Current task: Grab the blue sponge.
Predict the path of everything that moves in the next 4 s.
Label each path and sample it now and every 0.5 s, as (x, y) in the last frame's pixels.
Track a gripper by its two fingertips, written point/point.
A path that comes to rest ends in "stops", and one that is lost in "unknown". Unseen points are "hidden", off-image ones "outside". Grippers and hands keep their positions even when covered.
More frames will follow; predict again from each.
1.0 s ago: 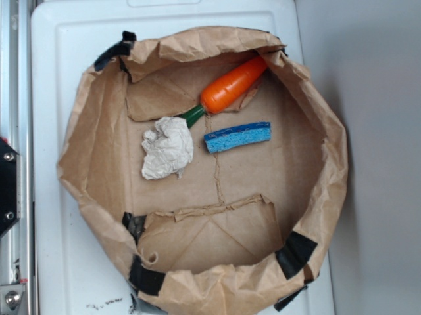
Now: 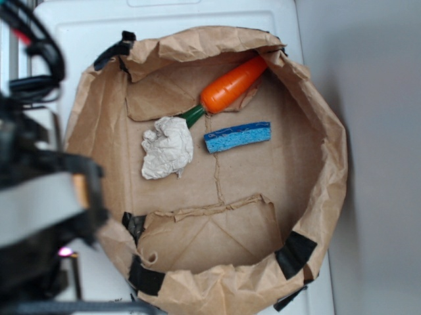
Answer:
black robot gripper: outside (214, 98)/(214, 190) (214, 98)/(214, 190) (222, 105)/(219, 188) (231, 106)/(230, 179) (219, 108)/(223, 175) (222, 108)/(226, 174) (227, 116)/(232, 167) (236, 131)/(240, 152)

